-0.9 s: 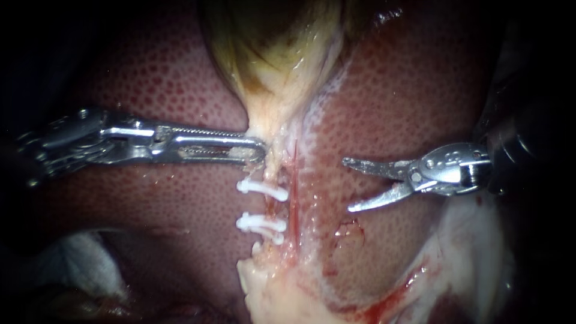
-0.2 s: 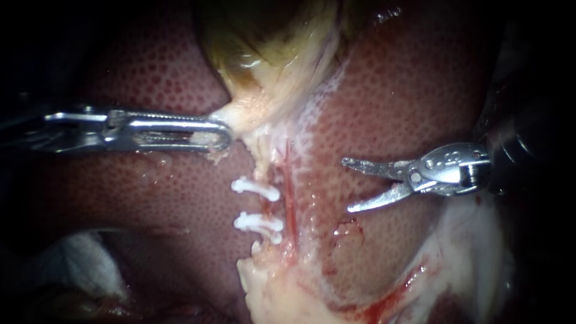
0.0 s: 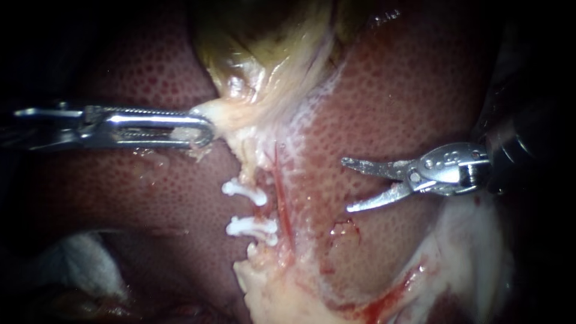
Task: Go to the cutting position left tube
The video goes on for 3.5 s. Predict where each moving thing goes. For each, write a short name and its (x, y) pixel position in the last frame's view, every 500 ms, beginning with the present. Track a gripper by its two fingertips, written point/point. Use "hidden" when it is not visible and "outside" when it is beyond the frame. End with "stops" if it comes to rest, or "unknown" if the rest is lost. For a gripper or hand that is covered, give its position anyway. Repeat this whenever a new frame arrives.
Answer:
right gripper (scissors): (341, 161)/(347, 209) (317, 173)/(320, 220) (263, 188)/(259, 231) (257, 202)/(245, 238) (238, 204)/(230, 241) (219, 201)/(216, 241) (209, 200)/(206, 239) (205, 198)/(202, 235)

